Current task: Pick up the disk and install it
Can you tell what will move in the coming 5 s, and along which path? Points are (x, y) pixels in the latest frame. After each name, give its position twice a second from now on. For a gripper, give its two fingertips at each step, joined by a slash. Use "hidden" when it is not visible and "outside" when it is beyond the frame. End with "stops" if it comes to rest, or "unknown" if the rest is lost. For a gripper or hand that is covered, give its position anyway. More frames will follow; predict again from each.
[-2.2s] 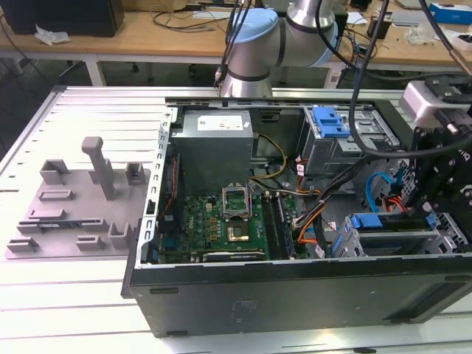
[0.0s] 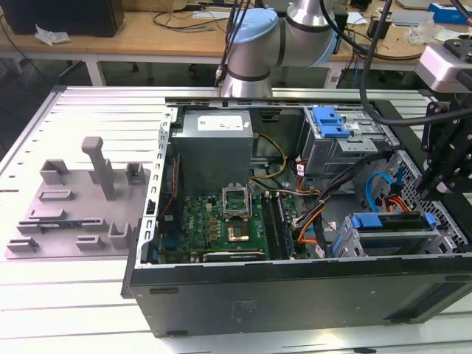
gripper: (425, 186)/(431, 195) (425, 185)/(431, 194) (423, 182)/(430, 190) (426, 178)/(435, 190) (418, 169)/(427, 179) (413, 169)/(421, 180) (405, 169)/(413, 180) (403, 171)/(411, 182) (401, 173)/(410, 184) (400, 176)/(408, 187) (400, 177)/(408, 189)

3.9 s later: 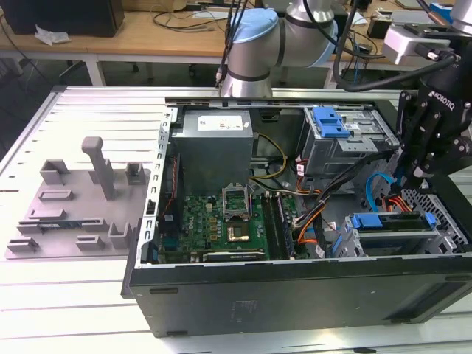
gripper: (402, 173)/(410, 184) (400, 175)/(408, 186) (400, 177)/(407, 188) (399, 178)/(407, 189) (398, 178)/(406, 189) (398, 179)/(405, 190) (401, 184)/(403, 187) (401, 184)/(403, 187) (401, 185)/(403, 188) (403, 189)/(405, 193) (405, 195)/(407, 199)

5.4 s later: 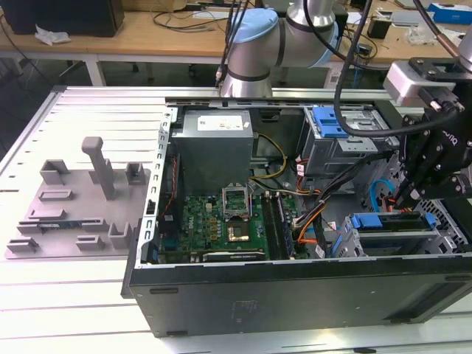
gripper: (404, 197)/(406, 201) (403, 199)/(405, 203) (403, 200)/(405, 203) (404, 202)/(406, 205) (403, 202)/(405, 206) (403, 203)/(405, 207) (403, 204)/(405, 208) (402, 205)/(404, 209) (401, 206)/(403, 210) stops

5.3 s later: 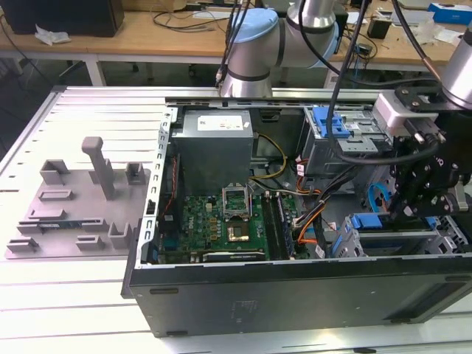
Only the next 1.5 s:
gripper: (398, 210)/(400, 214) (402, 201)/(406, 209) (411, 185)/(416, 193) (418, 171)/(421, 175)

